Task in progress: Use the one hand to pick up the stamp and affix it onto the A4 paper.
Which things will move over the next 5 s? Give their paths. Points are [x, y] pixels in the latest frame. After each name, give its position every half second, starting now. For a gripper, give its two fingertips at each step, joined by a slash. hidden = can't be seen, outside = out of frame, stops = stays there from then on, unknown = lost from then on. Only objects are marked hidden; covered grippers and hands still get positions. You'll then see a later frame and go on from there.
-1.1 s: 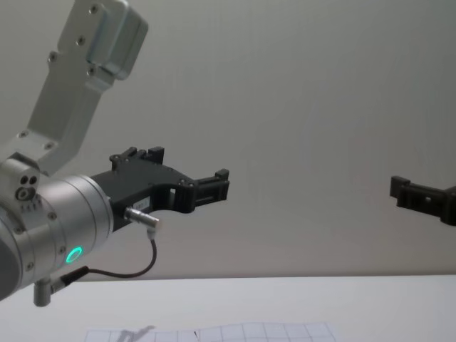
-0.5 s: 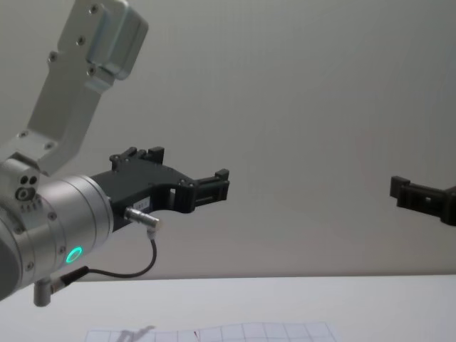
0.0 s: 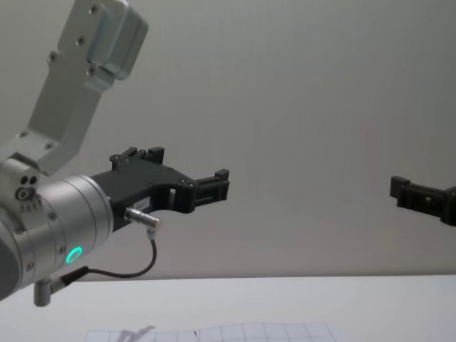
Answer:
brown wooden stamp: hidden hidden hidden hidden hidden hidden hidden hidden [442, 323] [372, 278] [302, 301]
right gripper: [395, 186]/[455, 165] [406, 189]/[455, 168] outside outside outside outside outside outside outside [371, 265]/[389, 259] [302, 290]/[319, 283]

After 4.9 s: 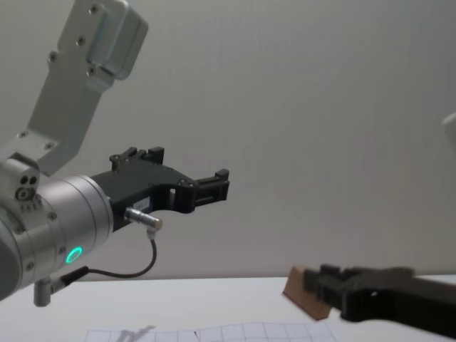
brown wooden stamp: [308, 293] [279, 333] hidden hidden [274, 300] [331, 222] [425, 233] hidden hidden hidden hidden
right gripper: [307, 280]/[324, 273] [280, 330]/[297, 323] outside outside [271, 294]/[289, 287] [330, 214]/[347, 209] [426, 223]/[437, 218] outside outside outside outside

